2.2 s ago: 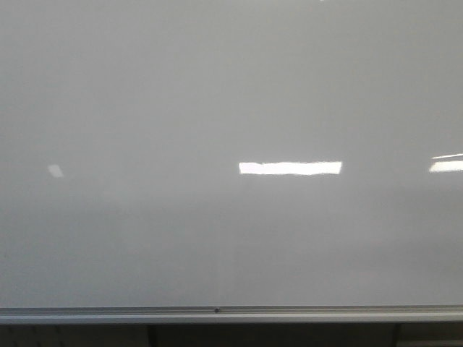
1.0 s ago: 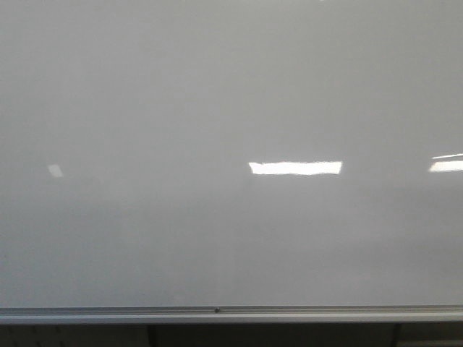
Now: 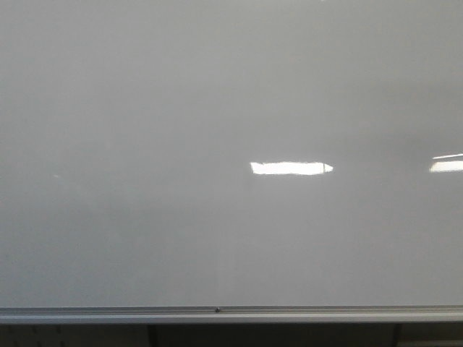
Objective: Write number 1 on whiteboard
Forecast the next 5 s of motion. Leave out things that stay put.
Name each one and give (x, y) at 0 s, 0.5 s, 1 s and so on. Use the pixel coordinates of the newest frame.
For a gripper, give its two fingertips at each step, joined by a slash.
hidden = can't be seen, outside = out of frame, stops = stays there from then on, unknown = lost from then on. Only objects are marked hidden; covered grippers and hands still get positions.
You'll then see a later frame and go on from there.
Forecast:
white marker with black tip and taped barrel: hidden hidden hidden hidden hidden hidden hidden (117, 127) (177, 119) (199, 107) (208, 105)
left gripper: outside outside outside outside outside outside outside (100, 174)/(94, 166) (151, 182)/(143, 172) (173, 176)/(165, 166) (174, 169)/(166, 160)
right gripper: outside outside outside outside outside outside outside outside (387, 0)/(388, 21) (262, 12)/(276, 42) (213, 33)/(232, 67)

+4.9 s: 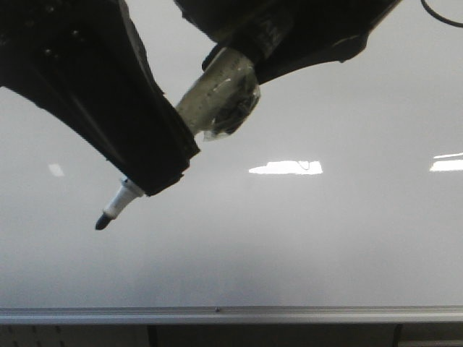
white marker with black tip and taped barrel: (201, 106) (229, 103) (263, 90) (325, 38) (342, 42) (329, 98) (311, 112) (331, 101) (377, 51) (424, 1) (431, 0)
left gripper: (175, 174)/(166, 166) (172, 153)/(164, 144) (170, 135)/(163, 127) outside outside outside outside outside outside outside outside
right gripper: (206, 30)/(226, 69) (232, 42)/(248, 63) (266, 46)/(279, 51) (337, 14)/(345, 16) (348, 20)/(355, 26) (329, 79)/(337, 85) (308, 95)/(314, 101) outside outside outside outside

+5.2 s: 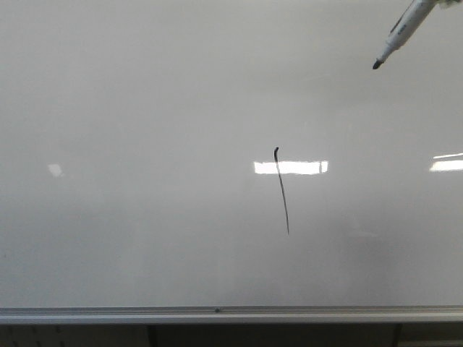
white marker with black tip and taped barrel: (433, 0) (447, 24) (395, 7) (316, 0) (275, 0) (220, 0) (135, 0) (4, 4) hidden hidden hidden
left gripper: outside outside (282, 55)/(203, 46) (315, 27)/(217, 27) (311, 13)/(247, 27) (240, 19)/(212, 35) (151, 23)/(132, 35) (19, 46)/(7, 49) outside outside outside

